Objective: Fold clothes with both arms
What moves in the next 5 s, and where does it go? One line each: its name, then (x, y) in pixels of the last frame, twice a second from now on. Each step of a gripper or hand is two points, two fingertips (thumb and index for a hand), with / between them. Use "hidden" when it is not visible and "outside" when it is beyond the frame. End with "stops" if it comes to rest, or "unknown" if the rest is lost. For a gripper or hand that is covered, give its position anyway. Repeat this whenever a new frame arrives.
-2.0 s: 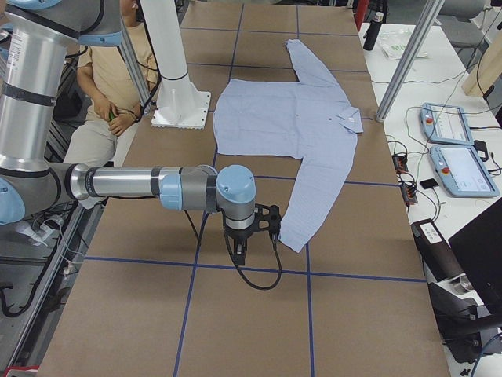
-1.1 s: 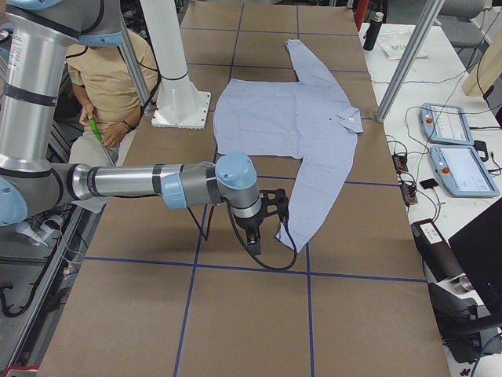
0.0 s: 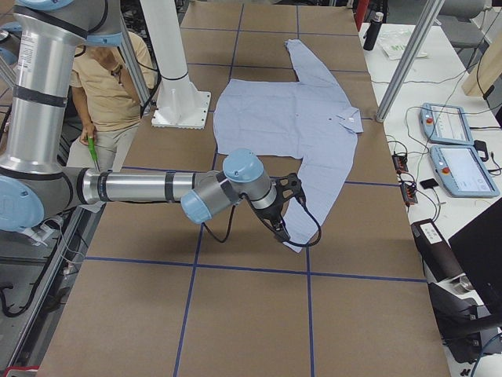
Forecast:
light blue shirt: (299, 131) (299, 131) (299, 131) (299, 131) (299, 131) (299, 131) (298, 128) (298, 125) (297, 121) (295, 117) (293, 114)
green-handled stick: (96, 159) hidden hidden hidden hidden hidden hidden hidden (102, 182) stops
hand on the left: (95, 138)/(89, 145) outside outside outside outside outside outside outside (101, 152)/(97, 160) stops
hand on the right: (102, 54)/(95, 50) outside outside outside outside outside outside outside (91, 167)/(93, 178) (90, 167)/(93, 178) (90, 149)/(90, 158)
robot's right gripper: (279, 213)/(287, 238) (281, 208)/(287, 229) (277, 218)/(280, 237) (276, 228)/(279, 242) (281, 230)/(284, 243) (283, 232)/(284, 240) (285, 228)/(285, 229) (299, 189)/(299, 190) (317, 124)/(317, 125) (321, 91)/(321, 91) (319, 84)/(319, 84)

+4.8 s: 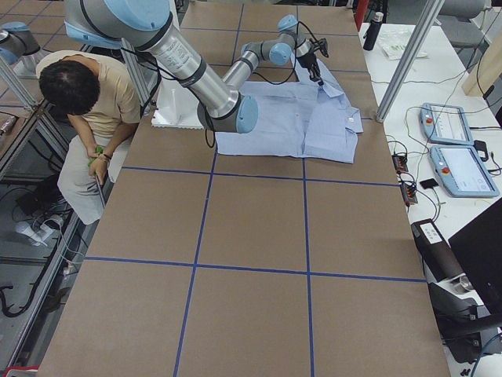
green-handled stick: (100, 181) (100, 182) (100, 182) (100, 182) (100, 182) (100, 185) (100, 190) (101, 197) stops
hand on the left: (99, 152)/(93, 159) (101, 154)/(96, 162) (103, 155)/(98, 163) (104, 155)/(99, 163) (104, 155)/(99, 163) (103, 154)/(98, 163) (102, 157)/(97, 165) (102, 162)/(99, 171) stops
hand on the right: (90, 167)/(93, 178) (89, 126)/(86, 132) (88, 98)/(81, 102) (87, 95)/(80, 99) (86, 92)/(79, 96) (85, 132)/(83, 140) (86, 165)/(88, 176) (88, 168)/(93, 182) stops
robot's right gripper: (322, 85)/(322, 85) (315, 83)/(315, 83) (314, 73)/(313, 79) (317, 76)/(317, 86) (318, 92)/(315, 105) (314, 103)/(309, 114) (315, 101)/(312, 108) (317, 96)/(315, 102) (313, 83)/(311, 89) (311, 72)/(309, 79) (315, 57)/(312, 68)

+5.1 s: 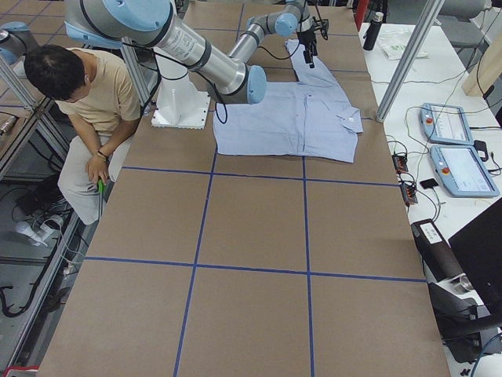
robot's left gripper: outside outside (295, 10)/(293, 16) (295, 30)/(296, 34) (292, 38)/(293, 41) (290, 39)/(291, 42) (290, 39)/(291, 42) (290, 41)/(291, 43) (291, 42)/(291, 42) (291, 44)/(291, 44) (302, 48)/(302, 48)
robot's right gripper: (315, 57)/(312, 69) (314, 74)/(316, 87) (311, 107)/(319, 124) (302, 147)/(312, 168) stops

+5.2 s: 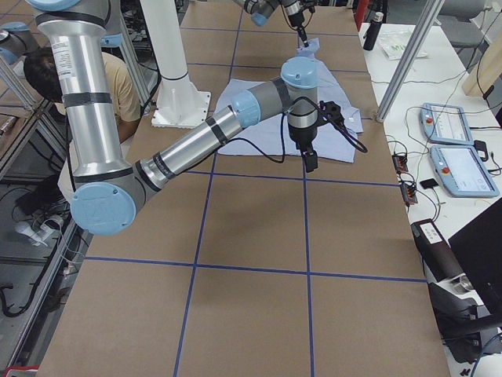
robot's left gripper: (307, 48)/(307, 48) (310, 58)/(310, 58) (318, 74)/(318, 74) (321, 83)/(321, 83) (312, 98)/(312, 98) (301, 113)/(303, 115) (297, 108)/(301, 117) (291, 88)/(291, 96) (276, 60)/(274, 67) (258, 60)/(256, 67) (243, 69)/(242, 75)
robot's right gripper: (300, 150)/(309, 171) (299, 151)/(309, 172) (299, 151)/(308, 173) (298, 152)/(307, 174) (298, 152)/(307, 174) (298, 152)/(307, 174) (299, 147)/(306, 168) (293, 122)/(295, 142) (266, 110)/(263, 127) (243, 112)/(240, 128) (241, 113)/(237, 128)

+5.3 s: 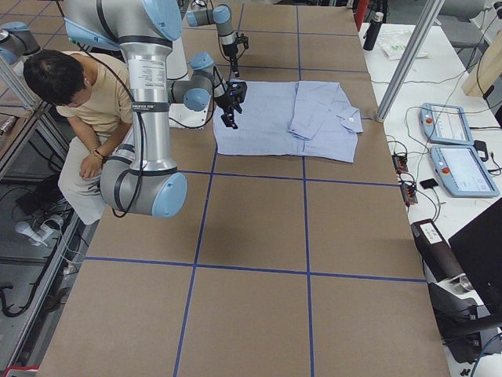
green-handled stick: hidden hidden (102, 201) (102, 202) (102, 204) (102, 207) (102, 211) (102, 215) (100, 220) (98, 226) (96, 231)
hand on the left: outside outside (103, 174)/(99, 182) (103, 174)/(98, 182) (102, 175)/(97, 182) (101, 179)/(96, 186) (101, 185)/(96, 192) (101, 191)/(97, 198) (100, 199)/(95, 206) (97, 208)/(93, 215) (95, 215)/(90, 223)
hand on the right: (82, 167)/(82, 178) (81, 167)/(82, 178) (80, 167)/(81, 178) (80, 166)/(80, 177) (79, 165)/(80, 176) (79, 165)/(80, 176) (78, 165)/(79, 176) (78, 164)/(78, 175) (77, 163)/(76, 174) (76, 162)/(75, 172) (75, 160)/(73, 170)
robot's right gripper: (241, 113)/(237, 129) (241, 113)/(237, 129) (241, 113)/(237, 129) (240, 113)/(236, 129) (240, 113)/(236, 129) (240, 113)/(236, 129) (240, 113)/(236, 129) (240, 114)/(236, 129) (235, 121)/(231, 137) (228, 132)/(224, 148) (224, 143)/(222, 151)

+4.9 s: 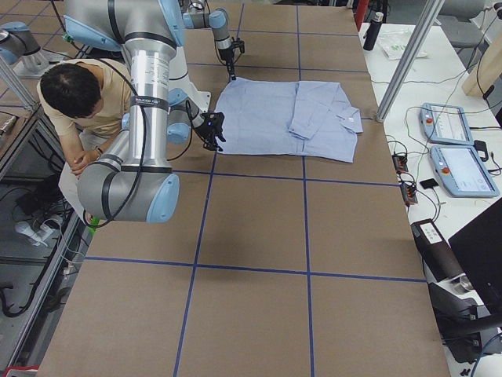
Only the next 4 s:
light blue shirt: (288, 119) (288, 119) (288, 119) (288, 119) (288, 119) (288, 118) (278, 109) (274, 106) (281, 113)
robot's left gripper: (235, 80)/(235, 81) (236, 81)/(236, 81) (236, 81)/(236, 81) (236, 81)/(236, 81) (236, 81)/(236, 81) (235, 80)/(235, 80) (227, 59)/(227, 59) (226, 39)/(226, 39) (260, 62)/(260, 62)
robot's right gripper: (225, 141)/(222, 151) (221, 146)/(219, 152) (222, 146)/(220, 153) (222, 149)/(220, 155) (221, 150)/(220, 153) (221, 146)/(221, 147) (218, 115)/(218, 115) (218, 97)/(218, 98) (248, 105)/(247, 106)

